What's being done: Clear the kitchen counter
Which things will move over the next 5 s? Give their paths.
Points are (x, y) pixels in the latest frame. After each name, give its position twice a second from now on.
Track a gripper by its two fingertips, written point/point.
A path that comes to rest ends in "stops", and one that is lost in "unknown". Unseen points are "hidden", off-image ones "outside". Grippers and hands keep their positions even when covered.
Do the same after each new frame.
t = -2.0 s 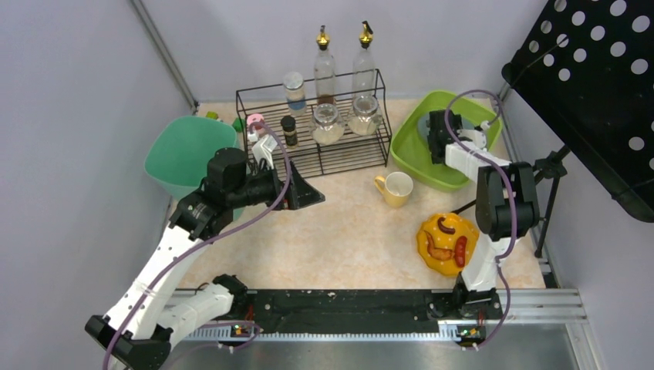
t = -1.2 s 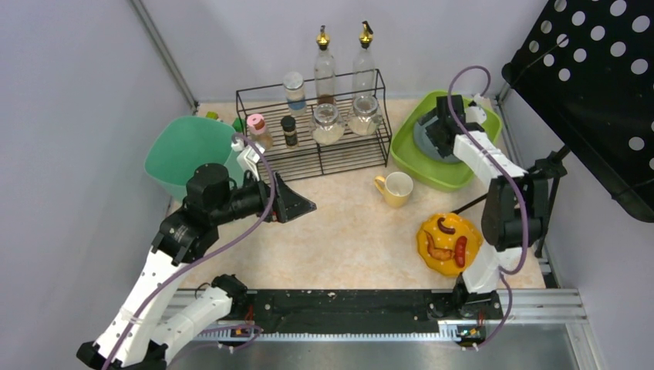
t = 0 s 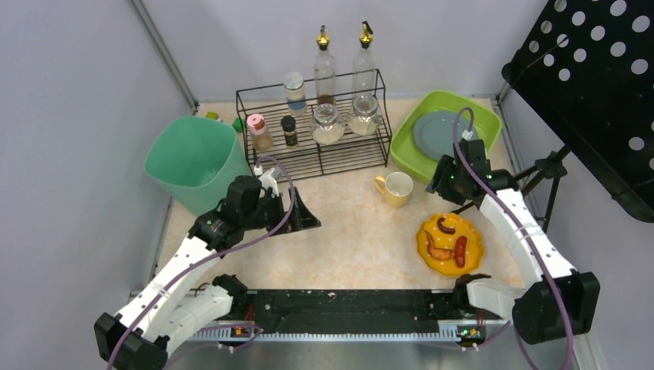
orange dotted plate: (450, 244) (450, 244) (450, 244) (450, 244) (450, 244) (450, 244) (449, 244) (441, 244) (417, 239) (373, 234) (349, 234)
yellow mug: (396, 189) (396, 189) (396, 189) (396, 189) (396, 189) (396, 189) (396, 189) (396, 189) (394, 188) (378, 182) (374, 181)
red sausage: (461, 250) (461, 250) (461, 250) (461, 250) (461, 251) (460, 251) (459, 251) (451, 251) (426, 245) (383, 239) (361, 236)
brown chicken wing: (437, 248) (437, 248) (437, 248) (437, 248) (437, 248) (437, 249) (437, 249) (429, 249) (406, 245) (363, 241) (342, 242)
robot's left gripper: (299, 228)/(320, 223) (299, 222)/(320, 220) (309, 222)/(329, 222) (308, 221)/(329, 222) (308, 221)/(328, 221) (307, 221)/(328, 221) (307, 221)/(328, 222) (307, 222)/(328, 222) (306, 221)/(327, 221) (296, 221)/(320, 220) (280, 221)/(306, 219)
robot's right gripper: (428, 189)/(443, 196) (439, 212)/(452, 219) (441, 229)/(451, 234) (432, 232)/(438, 234) (424, 231)/(425, 232) (423, 237)/(423, 237) (422, 243)/(422, 243) (414, 239)/(414, 239) (388, 234)/(388, 234) (342, 232)/(342, 232) (322, 240)/(322, 240)

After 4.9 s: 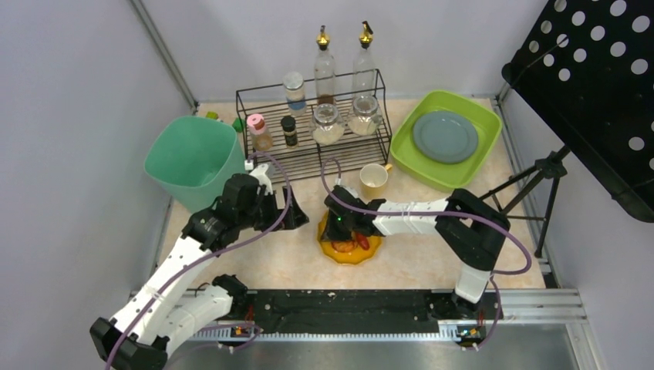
robot's left gripper: (282, 221)/(307, 219) (279, 225)/(305, 221) (296, 237)/(316, 233) (305, 241)/(319, 238) (311, 240)/(319, 238) (319, 238)/(319, 238) stops
robot's right gripper: (322, 239)/(322, 239) (327, 228)/(340, 231) (372, 234)/(386, 238) (381, 241)/(395, 245) (380, 243)/(393, 248) (379, 245)/(392, 250) (376, 242)/(387, 247) (373, 237)/(384, 243) (372, 233)/(381, 239) (368, 227)/(374, 232) (367, 228)/(370, 231)

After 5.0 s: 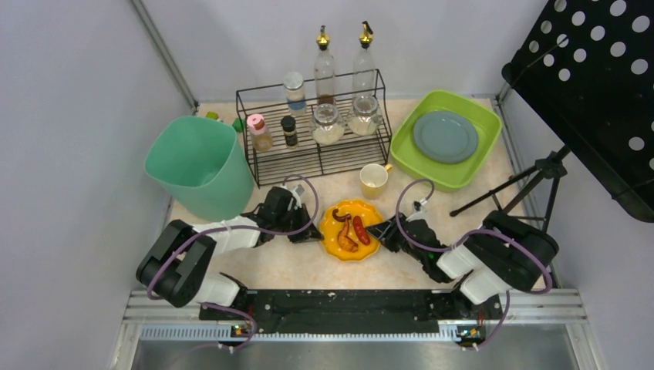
orange dotted plate: (350, 230) (353, 230) (351, 230) (347, 234) (343, 234) (341, 233) (342, 234) (338, 229) (330, 219) (302, 190) (269, 156)
red sausage: (361, 230) (361, 230) (360, 231) (356, 234) (352, 234) (348, 231) (349, 232) (344, 227) (337, 217) (312, 188) (279, 153)
brown chicken wing: (345, 237) (345, 237) (344, 238) (340, 241) (337, 241) (335, 239) (336, 240) (331, 236) (323, 227) (298, 198) (266, 165)
dark curved food piece: (340, 216) (341, 217) (340, 217) (336, 221) (332, 222) (329, 220) (330, 221) (326, 217) (317, 207) (290, 177) (255, 144)
robot's left gripper: (322, 240)/(322, 240) (320, 239)/(326, 237) (297, 244)/(313, 240) (289, 230)/(306, 226) (283, 210)/(302, 206) (270, 204)/(290, 200) (269, 204)/(290, 200) (264, 204)/(285, 201) (258, 203)/(280, 199) (232, 182)/(257, 177) (214, 169)/(241, 163)
robot's right gripper: (367, 228)/(370, 231) (367, 229)/(370, 232) (366, 230)/(369, 232) (362, 233)/(364, 235) (357, 233)/(360, 235) (354, 229)/(356, 231) (356, 232)/(359, 235) (355, 233)/(357, 236) (346, 218)/(348, 221) (320, 187)/(322, 190) (288, 151)/(290, 155)

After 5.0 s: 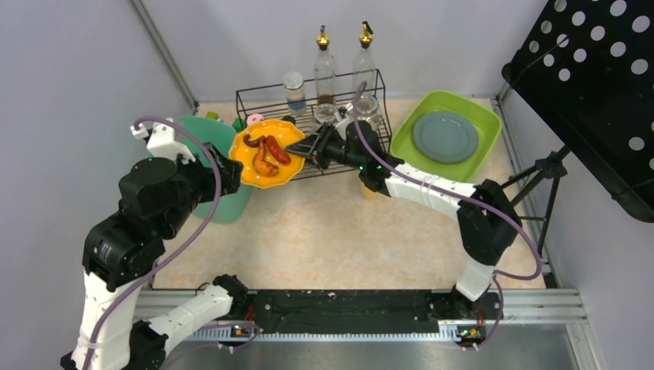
orange dotted plate: (267, 153) (233, 136) (216, 130) (209, 128) (203, 130) (197, 129) (193, 132) (192, 130) (199, 124) (230, 112) (312, 93)
red sausage: (277, 150) (243, 134) (224, 128) (212, 134) (198, 149) (194, 150) (195, 151) hidden hidden hidden hidden
brown chicken wing: (264, 163) (230, 146) (212, 140) (204, 146) (196, 158) (194, 159) (195, 160) hidden hidden (209, 178) (209, 178)
dark curved food piece: (252, 141) (218, 127) (200, 122) (194, 121) (188, 126) (182, 133) (178, 138) hidden hidden hidden hidden
robot's left gripper: (213, 169)/(241, 163) (210, 170)/(238, 164) (204, 173)/(233, 166) (201, 176)/(230, 170) (198, 180)/(227, 173) (199, 180)/(227, 174) (196, 182)/(225, 176) (194, 183)/(222, 176) (189, 184)/(217, 177) (184, 184)/(212, 177) (192, 182)/(219, 175)
robot's right gripper: (286, 149)/(288, 153) (249, 128)/(252, 132) (233, 127)/(236, 130) (224, 125)/(228, 127) (217, 126)/(222, 127) (209, 124)/(214, 123) (202, 121)/(206, 118) (201, 119)/(205, 115) (207, 107)/(212, 105) (243, 106)/(248, 105) (354, 61)/(359, 62)

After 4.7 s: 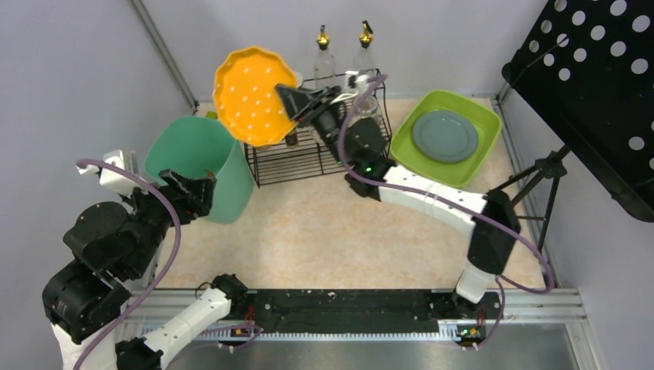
orange dotted plate: (257, 96) (362, 90) (416, 108) (438, 123) (449, 132) (447, 135) (446, 131) (446, 129) (445, 132) stops
robot's left gripper: (186, 183)/(213, 176) (197, 180)/(224, 174) (231, 181)/(255, 180) (257, 185)/(279, 186) (271, 182)/(293, 183) (276, 179)/(298, 181) (275, 178)/(298, 179) (276, 178)/(299, 179) (277, 181)/(299, 182) stops
robot's right gripper: (278, 85)/(283, 84) (410, 67)/(414, 69) (433, 110)/(438, 114) (458, 117)/(462, 123) (462, 131)/(465, 136) (463, 135)/(465, 140) (460, 135)/(461, 140) (460, 135)/(460, 140) (455, 140)/(456, 147) (450, 137)/(453, 151) (445, 136)/(451, 153)

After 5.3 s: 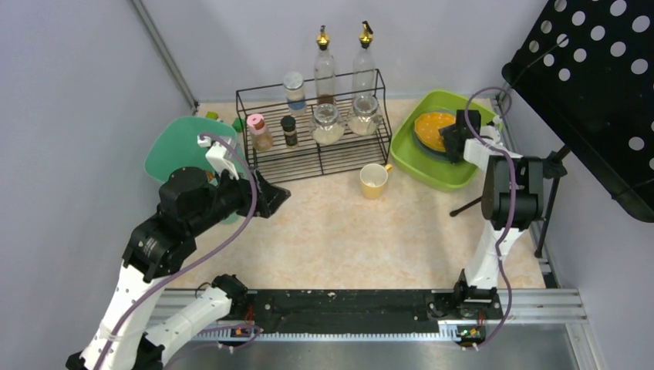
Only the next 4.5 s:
robot's left gripper: (268, 187)/(289, 191) (267, 191)/(288, 195) (266, 192)/(286, 196) (271, 190)/(291, 193) (269, 191)/(295, 195) (273, 197)/(299, 201) stops
robot's right gripper: (442, 137)/(448, 154) (441, 142)/(448, 159) (440, 154)/(447, 171) (439, 147)/(447, 164) (441, 128)/(453, 144) (399, 155)/(415, 165) (377, 176)/(393, 183) (378, 182)/(388, 186) (383, 186)/(384, 186) (390, 180)/(391, 180)

